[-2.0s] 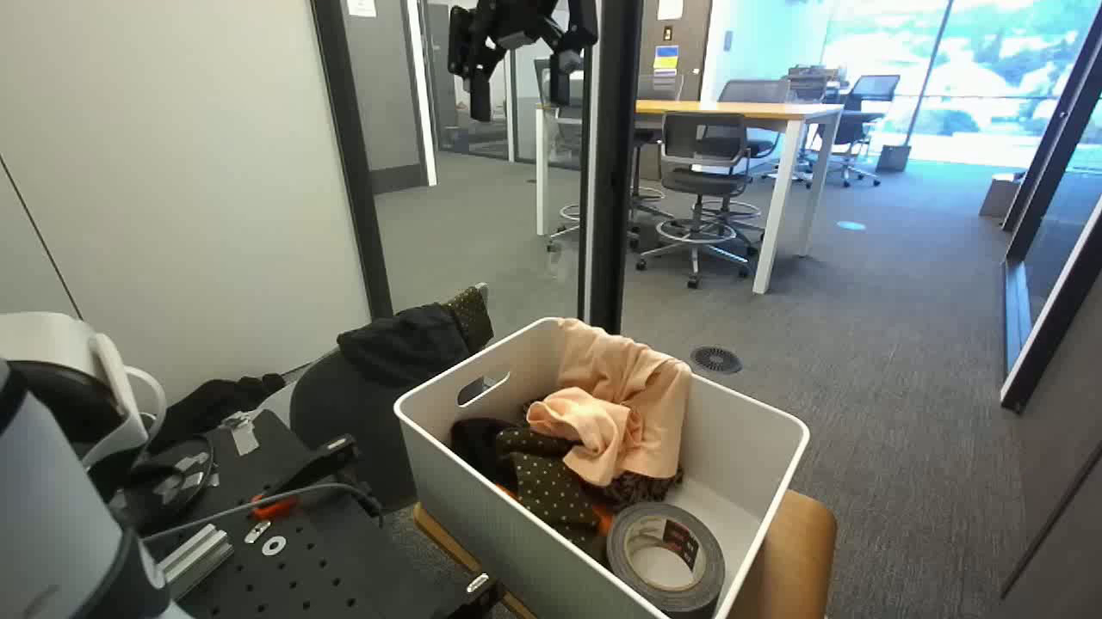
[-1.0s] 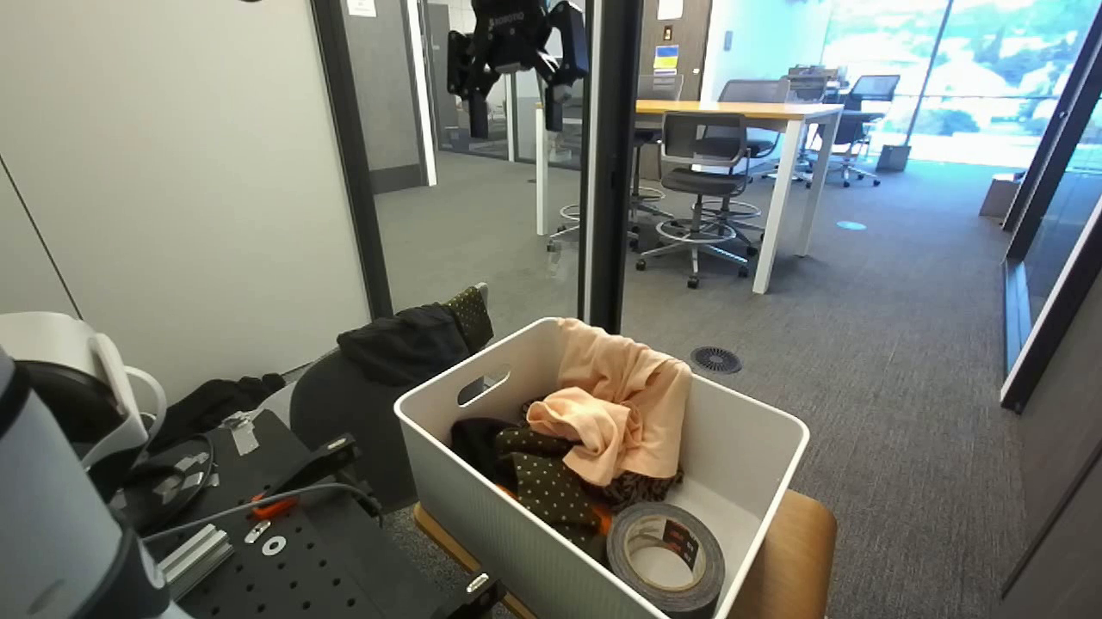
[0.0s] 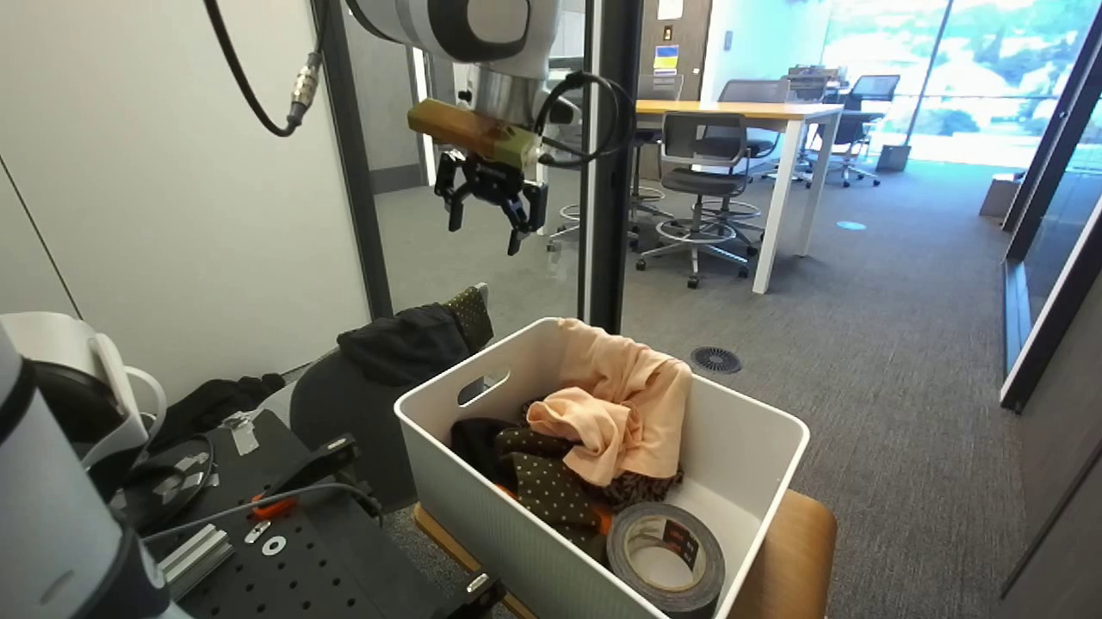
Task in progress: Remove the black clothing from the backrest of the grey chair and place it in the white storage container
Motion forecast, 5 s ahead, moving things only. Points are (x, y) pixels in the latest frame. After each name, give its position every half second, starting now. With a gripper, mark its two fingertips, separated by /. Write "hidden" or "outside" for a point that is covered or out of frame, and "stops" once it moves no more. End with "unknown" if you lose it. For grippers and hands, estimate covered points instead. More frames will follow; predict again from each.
gripper: (511, 253)/(457, 232) (520, 295)/(468, 270) (511, 298)/(461, 273) (472, 321)/(425, 290) (453, 346)/(407, 314) (444, 362)/(400, 330) (441, 365)/(397, 333) (435, 363)/(398, 336) (418, 356)/(407, 348) (416, 355)/(409, 350) (427, 339)/(421, 335)

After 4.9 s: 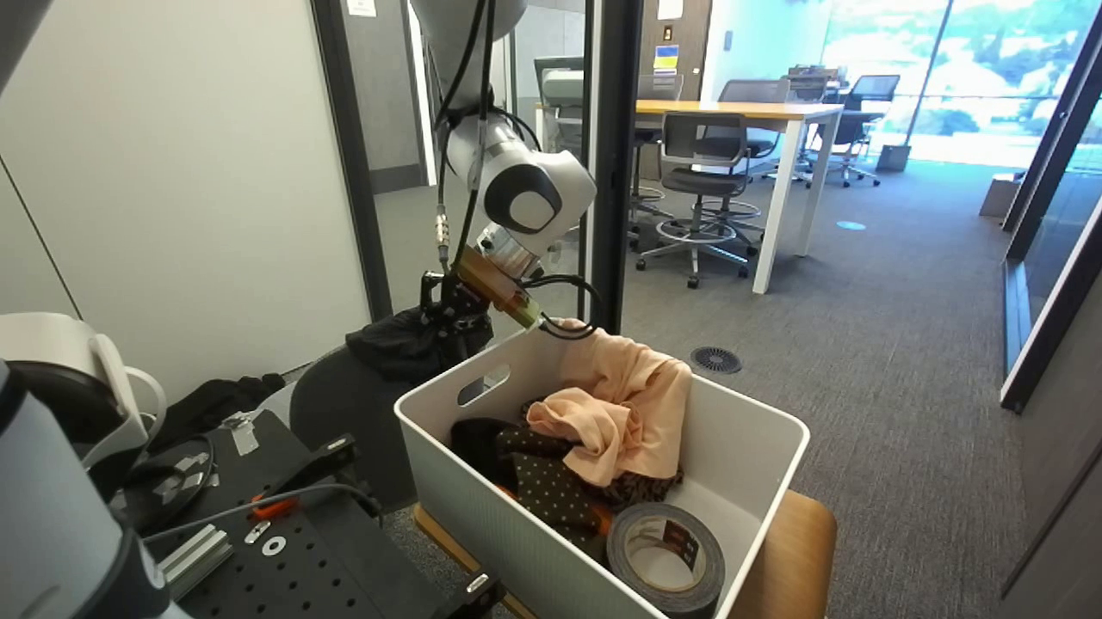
black clothing: (415, 347) (442, 307) (464, 273) (484, 240) (534, 265) (598, 321) (617, 394) (626, 428) (634, 439) (610, 466) (589, 490)
gripper: (425, 343)/(419, 339) (451, 298)/(444, 294) (495, 219)/(487, 215) (507, 189)/(497, 185) (521, 192)/(512, 190) (610, 257)/(598, 257) (632, 352)/(621, 350) (655, 391)/(644, 389) (676, 401)/(659, 397) (714, 397)/(640, 380) (687, 321)/(597, 309)

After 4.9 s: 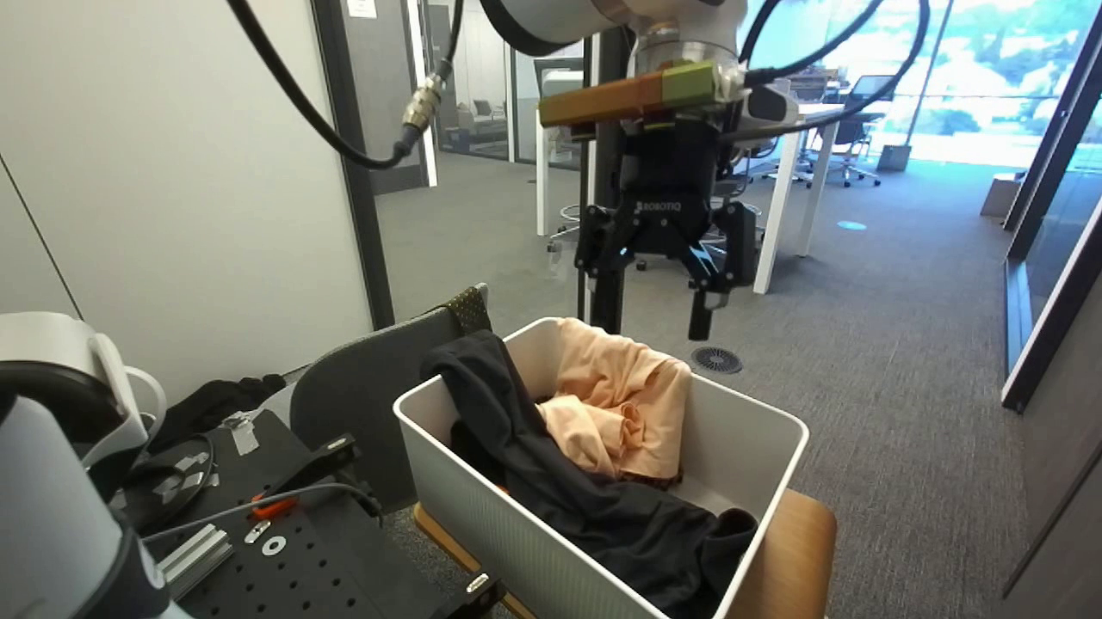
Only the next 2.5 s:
gripper: (699, 338)/(608, 324) (589, 200)/(507, 202) (501, 129)/(422, 139) (447, 136)/(369, 147) stops

